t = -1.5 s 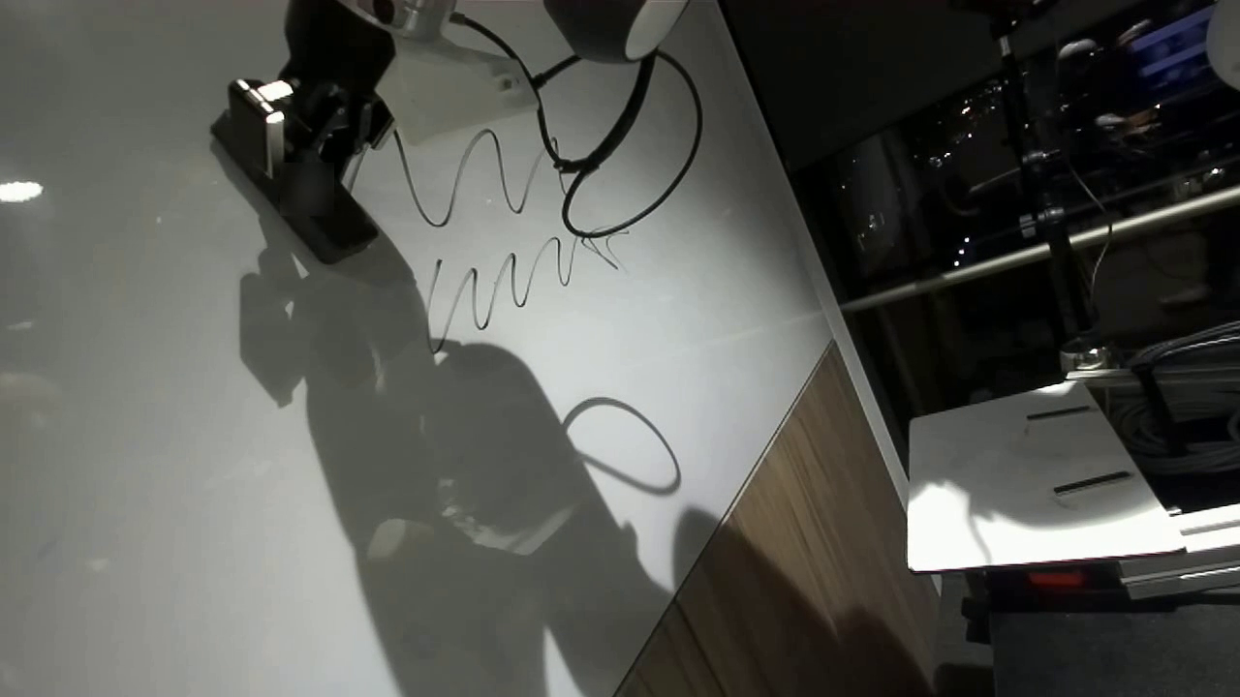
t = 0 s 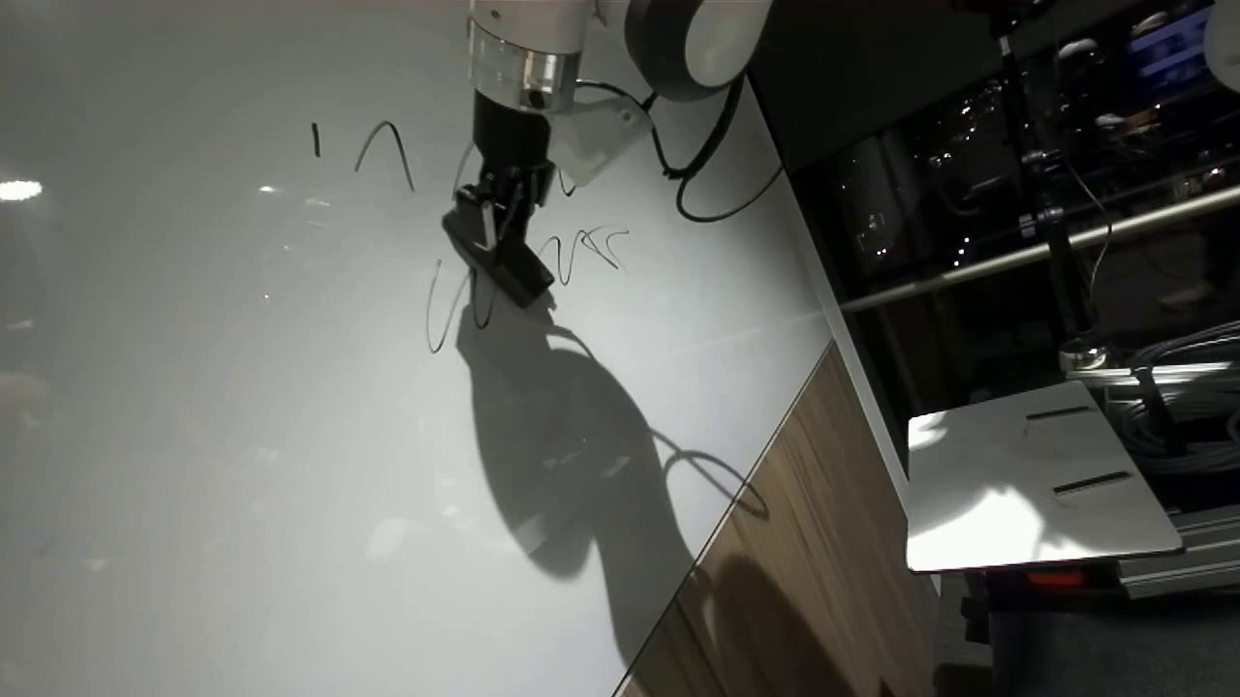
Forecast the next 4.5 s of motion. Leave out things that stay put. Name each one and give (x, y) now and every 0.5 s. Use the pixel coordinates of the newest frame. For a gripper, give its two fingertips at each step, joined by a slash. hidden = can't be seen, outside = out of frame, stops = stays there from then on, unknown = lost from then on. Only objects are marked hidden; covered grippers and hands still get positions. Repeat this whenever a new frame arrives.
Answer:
black whiteboard eraser: (498, 256) (638, 234) (677, 182) (664, 170) (622, 186) (569, 184) (513, 176) (466, 166) (425, 156) (384, 145)
gripper: (512, 240)/(488, 260) (650, 225)/(635, 243) (697, 185)/(683, 195) (690, 153)/(677, 160) (641, 193)/(627, 202) (584, 169)/(567, 176) (537, 166)/(514, 170) (484, 178)/(456, 180) (436, 154)/(404, 152) (400, 145)/(366, 144)

